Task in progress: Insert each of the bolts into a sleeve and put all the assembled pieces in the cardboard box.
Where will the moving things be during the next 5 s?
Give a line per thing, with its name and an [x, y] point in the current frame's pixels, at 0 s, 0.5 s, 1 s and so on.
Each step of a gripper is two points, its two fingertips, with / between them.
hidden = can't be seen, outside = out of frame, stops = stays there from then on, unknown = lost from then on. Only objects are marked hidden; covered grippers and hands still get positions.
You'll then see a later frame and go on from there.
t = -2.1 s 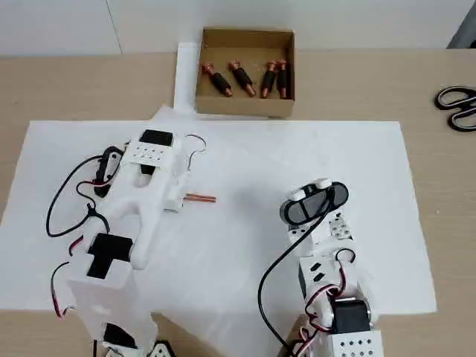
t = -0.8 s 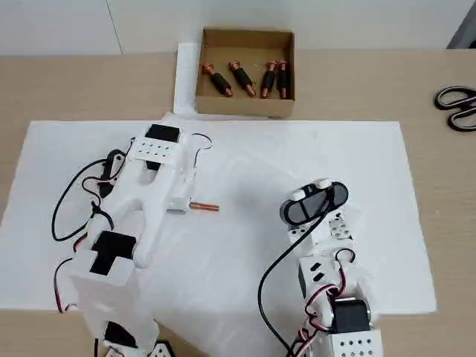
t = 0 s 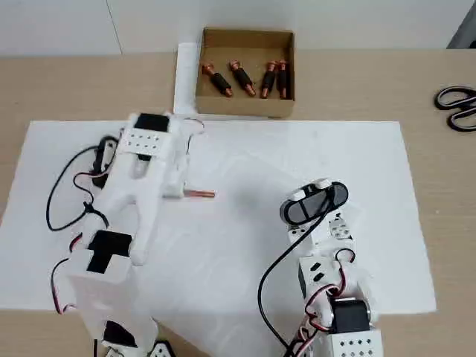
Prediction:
copper bolt: [191, 193] [189, 158] [195, 105] [207, 79] [225, 106] [243, 134] [249, 144] [251, 151] [255, 167] [285, 169] hidden
black sleeve: hidden [281, 188] [268, 179] [259, 172] [259, 173] [260, 173] [260, 173] [259, 173] [258, 174] [285, 170] hidden
left gripper: [173, 196]/[174, 189] [171, 153]/[175, 147] [180, 105]/[188, 102] [194, 82]/[205, 80] [212, 102]/[223, 101] [230, 122]/[242, 121] [237, 132]/[248, 131] [240, 141]/[252, 141] [232, 147]/[270, 159] [182, 139]/[210, 148] [125, 142]/[132, 142]
right gripper: [296, 209]/[307, 205] [281, 198]/[293, 193] [262, 183]/[276, 176] [252, 176]/[266, 167] [252, 177]/[267, 167] [252, 177]/[267, 167] [252, 177]/[267, 167] [252, 177]/[266, 168] [252, 177]/[266, 168] [278, 171]/[293, 165] [289, 128]/[303, 123]

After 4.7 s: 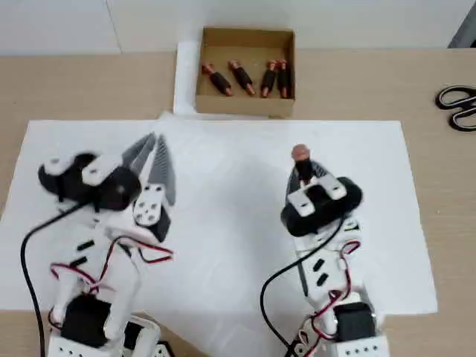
copper bolt: [303, 166] hidden hidden hidden hidden hidden hidden [247, 83] hidden hidden [247, 83]
black sleeve: [303, 167] hidden hidden hidden hidden hidden hidden [245, 80] hidden hidden [245, 80]
copper bolt with black sleeve: [242, 78] [242, 78] hidden hidden hidden hidden hidden [234, 82] hidden hidden [234, 82]
left gripper: [153, 133]/[162, 135] [107, 147]/[113, 148] [100, 152]/[105, 152] [103, 154]/[108, 154] stops
right gripper: [296, 167]/[312, 162] [285, 101]/[297, 96] [268, 84]/[279, 80] [250, 80]/[260, 76] [235, 77]/[245, 72] [237, 79]/[248, 74] [239, 81]/[251, 76] [241, 85]/[253, 80] [241, 97]/[252, 92] [248, 111]/[259, 107] [284, 135]/[295, 132]

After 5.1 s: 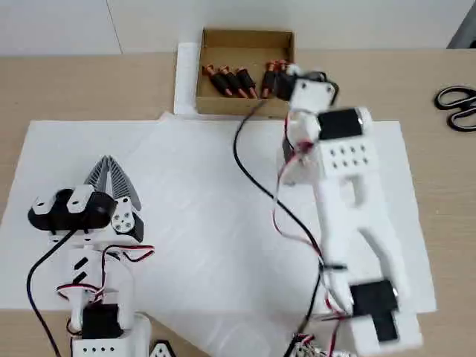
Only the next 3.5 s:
left gripper: [105, 156]/[110, 155] [125, 181]/[130, 180] [139, 194]/[144, 194] [130, 192]/[135, 192] [124, 192]/[130, 192] stops
right gripper: [291, 140]/[302, 137] [300, 181]/[319, 178] [308, 193]/[330, 191] [318, 194]/[332, 192] [313, 195]/[320, 194] stops

